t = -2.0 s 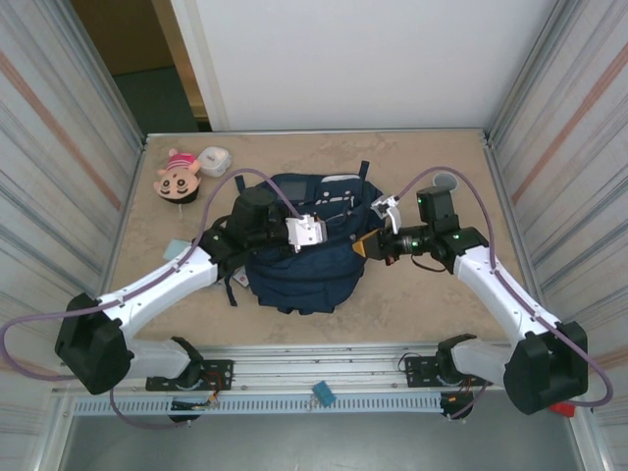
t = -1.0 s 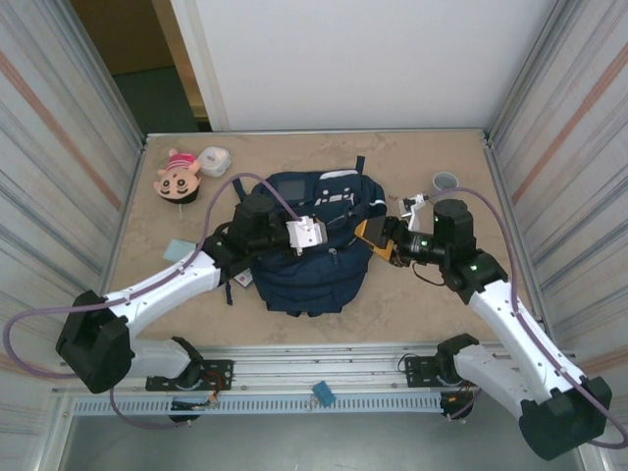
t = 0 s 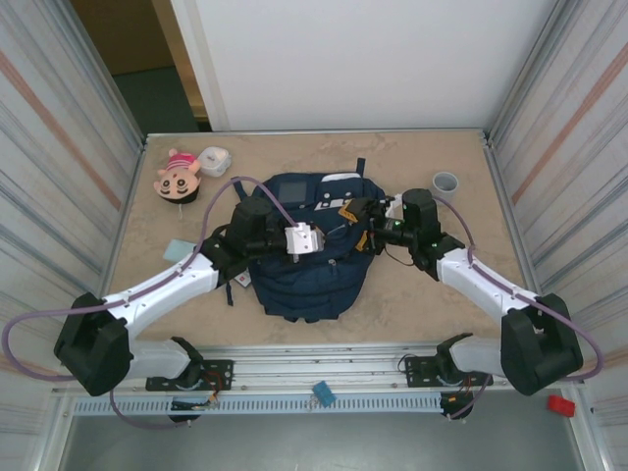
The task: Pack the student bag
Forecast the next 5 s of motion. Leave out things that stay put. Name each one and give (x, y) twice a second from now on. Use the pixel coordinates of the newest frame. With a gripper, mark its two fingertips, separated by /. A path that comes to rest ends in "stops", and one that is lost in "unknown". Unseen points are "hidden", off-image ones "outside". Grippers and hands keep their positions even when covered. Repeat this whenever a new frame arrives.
robot's left gripper: (323, 237)/(323, 238) (323, 234)/(328, 248) (310, 262)/(326, 267) (316, 271)/(336, 276) (316, 269)/(333, 272) (319, 271)/(328, 272) (319, 274)/(320, 274) (291, 273)/(295, 273) (301, 274)/(318, 276) (310, 276)/(317, 276) (295, 274)/(297, 274)
robot's right gripper: (342, 211)/(347, 232) (341, 221)/(342, 225) (342, 222)/(343, 226) (340, 223)/(341, 227) (338, 224)/(339, 228) (337, 224)/(339, 228) (339, 225)/(340, 229) (343, 220)/(344, 224) (341, 218)/(342, 222) (339, 218)/(341, 222) (347, 216)/(348, 219)

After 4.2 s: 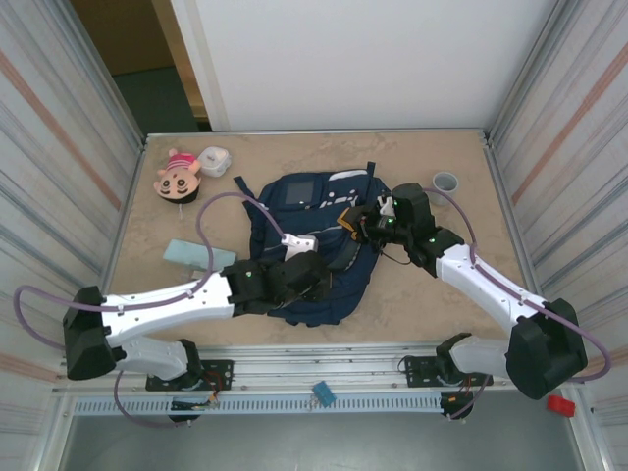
navy blue backpack: (317, 245) (320, 245) (324, 246) (329, 249) (338, 247) stops
robot's left gripper: (305, 274)/(323, 276) (312, 276)/(314, 276) (285, 277)/(287, 277) (297, 269)/(299, 270) (302, 262)/(303, 262) (307, 262)/(308, 263) (301, 252)/(302, 252) (287, 234)/(288, 234) (283, 223)/(286, 223) (260, 229)/(281, 223) (216, 257)/(239, 240)
robot's right gripper: (340, 219)/(342, 222) (340, 218)/(341, 222) (354, 210)/(356, 214) (336, 220)/(344, 239) (358, 217)/(359, 220) (333, 225)/(344, 242) (354, 215)/(355, 216) (357, 205)/(358, 206) (355, 200)/(356, 201) (357, 202)/(362, 210) (367, 249)/(385, 265)

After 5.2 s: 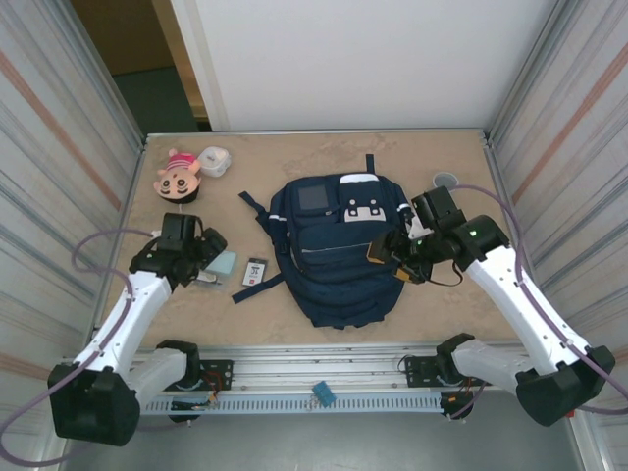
light blue pencil case: (199, 256) (199, 256) (199, 256) (201, 257) (203, 249) (220, 239) (247, 244) (255, 241) (307, 213) (367, 191) (415, 197)
robot's left gripper: (190, 267)/(215, 244) (168, 270)/(191, 242) (171, 263)/(192, 237) (176, 264)/(193, 242) (178, 257)/(190, 239) (196, 246)/(202, 224) (226, 251)/(230, 228) (236, 247)/(240, 225) (239, 248)/(243, 221) (255, 231)/(283, 214) (328, 241)/(347, 273)
robot's right gripper: (373, 258)/(394, 271) (350, 250)/(373, 258) (342, 244)/(365, 252) (344, 240)/(366, 248) (343, 235)/(365, 244) (321, 235)/(339, 237) (288, 246)/(307, 245) (274, 247)/(286, 247) (283, 247)/(289, 247) (387, 199)/(391, 204) (431, 210)/(432, 217)

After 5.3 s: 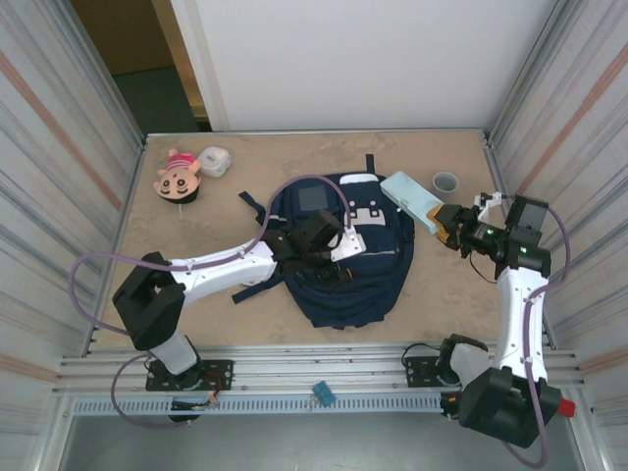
light blue pencil case: (413, 202) (425, 214) (391, 218) (357, 222) (323, 226) (319, 226) (317, 227) hidden hidden hidden hidden
robot's left gripper: (334, 241)/(346, 270) (337, 235)/(338, 236) (332, 202)/(332, 202) (339, 199)/(340, 200) (343, 195)/(343, 195) (340, 190)/(341, 190) (334, 189)/(335, 189) (335, 209)/(335, 210) (292, 226)/(318, 229) (216, 284)/(240, 263) (221, 279)/(247, 261)
robot's right gripper: (430, 214)/(431, 221) (438, 227)/(441, 234) (418, 265)/(422, 273) (369, 244)/(372, 251) (343, 231)/(346, 239) (324, 222)/(328, 237) (336, 229)/(344, 250) (383, 217)/(394, 234) (370, 212)/(387, 223) (351, 217)/(369, 224) (344, 221)/(363, 228)

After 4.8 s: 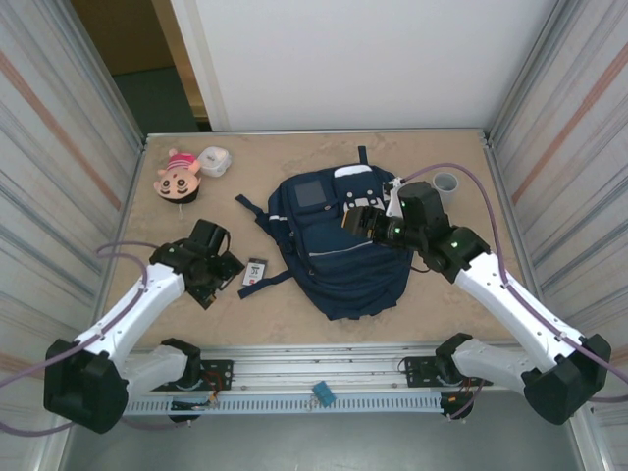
small white card pack with pi symbol: (254, 272) (254, 272) (256, 272) (258, 266) (262, 257) (266, 249) (272, 245) (276, 244) (297, 235) (374, 200) (418, 208)
robot's left gripper: (212, 294)/(235, 272) (238, 267)/(269, 259) (241, 269)/(270, 268) (245, 266)/(264, 263) (240, 250)/(257, 241) (254, 249)/(263, 233) (263, 247)/(269, 230) (266, 247)/(271, 229) (269, 249)/(276, 227) (283, 239)/(307, 233) (331, 240)/(347, 263)
robot's right gripper: (347, 220)/(365, 226) (344, 221)/(363, 227) (345, 221)/(364, 227) (347, 223)/(366, 228) (339, 224)/(358, 229) (301, 249)/(318, 248) (278, 256)/(294, 253) (278, 252)/(284, 251) (290, 250)/(293, 250) (385, 207)/(387, 208) (421, 216)/(423, 218)

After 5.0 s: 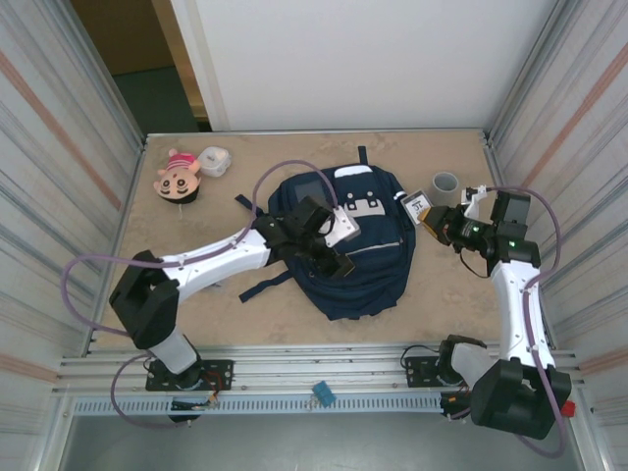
small white card pack with pi symbol: (418, 208) (419, 215) (423, 228) (393, 240) (365, 238) hidden hidden (346, 217) hidden hidden hidden
robot's left gripper: (333, 240)/(348, 263) (346, 249)/(351, 265) (345, 223)/(346, 225) (343, 203)/(344, 204) (344, 197)/(345, 198) (343, 195)/(345, 196) (342, 194)/(344, 195) (344, 204)/(345, 205) (350, 225)/(351, 226) stops
robot's right gripper: (421, 217)/(422, 219) (421, 224)/(422, 227) (439, 236)/(441, 239) (387, 257)/(389, 260) (357, 233)/(359, 236) (346, 214)/(348, 218) (351, 216)/(359, 231) (384, 225)/(395, 239) (387, 226)/(409, 226) (365, 255)/(375, 228) (362, 251)/(367, 224)

